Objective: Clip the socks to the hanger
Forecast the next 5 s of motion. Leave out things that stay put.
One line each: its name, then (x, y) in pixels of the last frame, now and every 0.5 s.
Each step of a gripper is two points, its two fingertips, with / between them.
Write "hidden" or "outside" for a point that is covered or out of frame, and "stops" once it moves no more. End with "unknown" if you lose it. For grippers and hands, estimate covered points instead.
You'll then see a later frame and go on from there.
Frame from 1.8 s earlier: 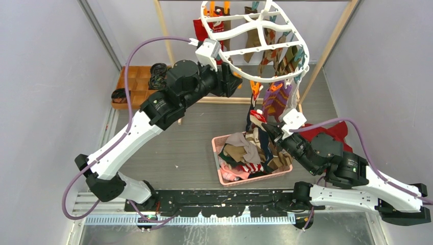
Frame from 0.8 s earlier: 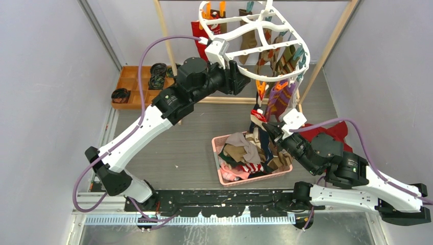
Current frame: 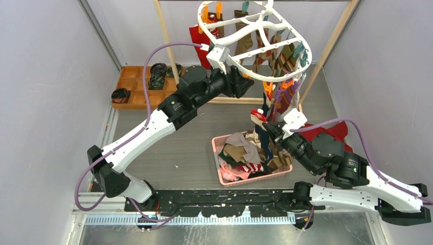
navy sock with red and white cuff: (262, 134) (262, 134) (262, 134) (262, 134) (262, 134) (262, 134) (262, 133) (259, 130) (253, 123) (251, 122) (250, 119)
robot's left gripper: (242, 76)/(253, 80) (243, 75)/(253, 80) (246, 75)/(258, 82) (245, 75)/(258, 81) (243, 72)/(255, 78) (245, 72)/(253, 75) (246, 73)/(252, 75) (243, 73)/(249, 75) stops
robot's right gripper: (262, 122)/(262, 122) (262, 122)/(263, 122) (262, 122)/(263, 122) (262, 122)/(263, 122) (262, 122)/(263, 122) (262, 122)/(263, 122) (263, 122)/(263, 121) (257, 118)/(258, 117) (251, 107)/(252, 107) (250, 106)/(251, 106) (251, 103)/(252, 103)

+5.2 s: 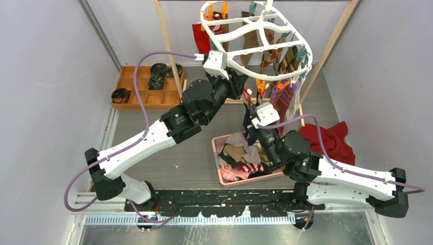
robot's right gripper: (250, 103)/(250, 103) (249, 102)/(250, 102) (248, 101)/(249, 101) (249, 99)/(249, 99) (248, 96)/(249, 96) (253, 97)/(254, 97) (254, 98)/(255, 98) (252, 102)/(252, 102) (252, 99)/(253, 98) (249, 96)/(249, 96) (250, 94)/(251, 94)

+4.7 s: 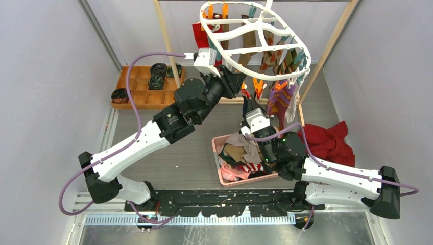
white round clip hanger: (255, 39) (255, 39) (256, 39) (256, 39) (254, 38) (259, 38) (266, 39) stops
navy sock with red and white cuff: (248, 112) (249, 112) (251, 113) (255, 120) (248, 124) (242, 118) (245, 117) (248, 116) (248, 114) stops
robot's left gripper: (239, 72)/(244, 73) (239, 72)/(244, 73) (237, 73)/(242, 73) (237, 73)/(242, 73) (232, 69)/(237, 69) (230, 60)/(236, 59) (232, 63)/(238, 63) (235, 67)/(240, 66) (235, 69)/(241, 68) stops
robot's right gripper: (249, 95)/(250, 95) (250, 94)/(251, 94) (250, 99)/(251, 99) (256, 109)/(257, 109) (251, 113)/(252, 113) (239, 104)/(240, 103) (250, 103)/(251, 103) (253, 101)/(254, 101) (251, 98)/(252, 98) (247, 96)/(248, 96) (247, 95)/(247, 95)

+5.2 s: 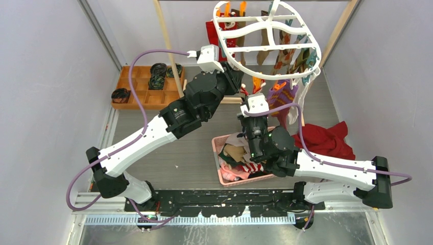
navy sock with red and white cuff: (246, 111) (247, 111) (248, 112) (245, 110) (245, 110) (248, 111) (260, 113) (275, 112) (292, 107) (306, 100) (307, 95)
robot's left gripper: (235, 71)/(241, 70) (235, 71)/(241, 71) (235, 71)/(241, 71) (236, 72)/(241, 71) (236, 72)/(241, 72) (232, 75)/(245, 73) (220, 83)/(235, 82) (210, 111)/(222, 120) (210, 118)/(223, 130) (216, 118)/(229, 131) (216, 117)/(229, 130)
robot's right gripper: (247, 94)/(248, 94) (250, 95)/(251, 95) (251, 95)/(251, 95) (244, 94)/(245, 94) (246, 91)/(247, 91) (248, 92)/(249, 92) (262, 96)/(263, 96) (281, 98)/(282, 98) (308, 96)/(309, 96) (328, 96)/(329, 97) (317, 88)/(318, 88)

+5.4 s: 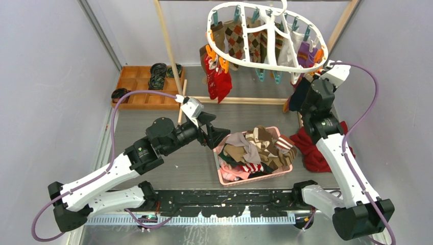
navy sock with red and white cuff: (302, 92) (302, 89) (303, 87) (304, 93) (301, 100) (302, 102) (302, 99) (303, 97) (306, 94) (311, 91) (310, 92)
robot's left gripper: (217, 117)/(230, 130) (220, 118)/(232, 131) (220, 119)/(233, 131) (218, 119)/(230, 132) (215, 122)/(228, 135) (217, 123)/(228, 136) (218, 128)/(230, 138) (214, 131)/(226, 136) (211, 139)/(223, 140) (220, 140)/(230, 139) (225, 140)/(233, 138)
robot's right gripper: (324, 80)/(325, 81) (324, 74)/(325, 75) (320, 74)/(324, 76) (318, 83)/(332, 88) (316, 95)/(331, 101) (316, 99)/(331, 105) (313, 114)/(332, 121) (302, 125)/(325, 130) (278, 133)/(298, 130) (269, 135)/(288, 131) (261, 143)/(276, 136)

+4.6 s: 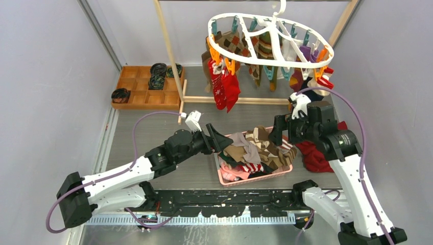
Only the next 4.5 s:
navy sock with red and white cuff: (313, 91) (309, 92) (309, 95) (307, 97) (305, 98) (302, 100) stops
gray sock with striped cuff: (245, 147) (245, 147) (246, 146) (246, 142) (245, 136) (250, 147) (247, 150) (247, 150) (245, 151) (234, 154)
robot's left gripper: (222, 141)/(232, 140) (224, 140)/(232, 138) (210, 138)/(219, 136) (211, 136)/(220, 137) (222, 136)/(229, 145) (218, 137)/(225, 148) (216, 139)/(224, 149) (229, 143)/(239, 147) (244, 152)/(246, 152) (227, 145)/(227, 145)
robot's right gripper: (269, 137)/(289, 132) (255, 145)/(268, 137) (249, 143)/(251, 142) (252, 138)/(253, 138) (246, 128)/(247, 128) (248, 137)/(251, 136) (260, 144)/(264, 143) (253, 144)/(261, 142) (259, 145)/(268, 143) (267, 143)/(278, 142)

